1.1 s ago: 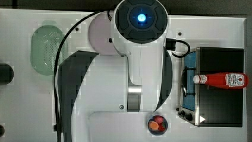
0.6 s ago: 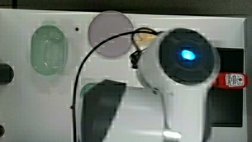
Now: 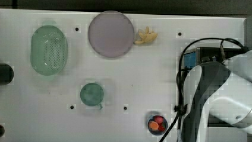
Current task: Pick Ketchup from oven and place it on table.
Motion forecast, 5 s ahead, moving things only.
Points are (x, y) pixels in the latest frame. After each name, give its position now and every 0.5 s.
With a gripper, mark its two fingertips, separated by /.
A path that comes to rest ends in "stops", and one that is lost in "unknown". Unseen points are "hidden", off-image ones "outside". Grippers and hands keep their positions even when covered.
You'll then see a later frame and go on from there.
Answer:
red ketchup bottle: hidden (223, 80) (223, 80) (224, 81) (229, 81) (233, 77) (182, 48) hidden hidden hidden (133, 69)
gripper: (210, 92)/(203, 68) (240, 92)/(238, 69) (239, 92)/(241, 70) (232, 94)/(234, 74) (233, 91)/(234, 76) (236, 71)/(235, 52) (162, 50)/(154, 33) (135, 69)/(125, 58) (144, 85)/(137, 75) (139, 86)/(130, 74) (140, 77)/(129, 62)

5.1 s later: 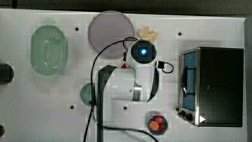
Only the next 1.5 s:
gripper: (142, 74)/(130, 59) (153, 58)/(138, 37) (156, 53)/(141, 30) (149, 56)/(133, 35)

